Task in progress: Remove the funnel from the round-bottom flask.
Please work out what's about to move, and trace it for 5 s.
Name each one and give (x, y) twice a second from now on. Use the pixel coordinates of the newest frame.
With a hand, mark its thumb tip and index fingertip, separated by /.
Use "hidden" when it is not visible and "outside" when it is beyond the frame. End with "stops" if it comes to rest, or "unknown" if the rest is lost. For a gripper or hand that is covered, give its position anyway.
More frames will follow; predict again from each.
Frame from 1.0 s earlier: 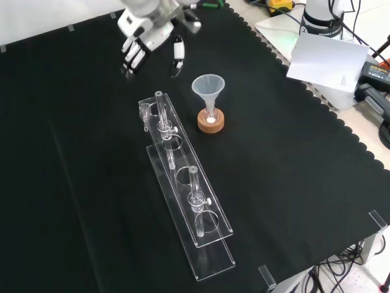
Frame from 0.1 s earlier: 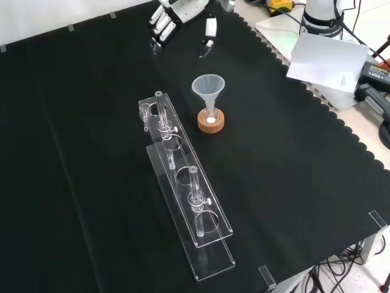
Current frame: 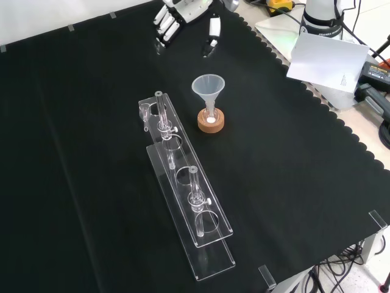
white robot hand: (205, 56)/(160, 53) (229, 52)/(177, 48) (245, 62)/(187, 64) (245, 75)/(190, 83) (239, 82)/(187, 92) (235, 85)/(183, 93) (234, 88)/(182, 98) (231, 91)/(182, 101) (228, 92)/(182, 100) (226, 91)/(186, 96) (226, 88)/(187, 92)

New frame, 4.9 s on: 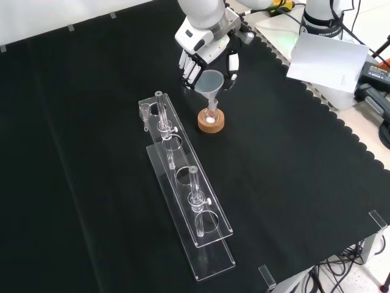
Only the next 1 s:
translucent plastic funnel: (208, 86) (211, 75) (218, 60)
white robot hand: (226, 90)/(187, 94) (228, 80)/(189, 82) (234, 67)/(195, 66)

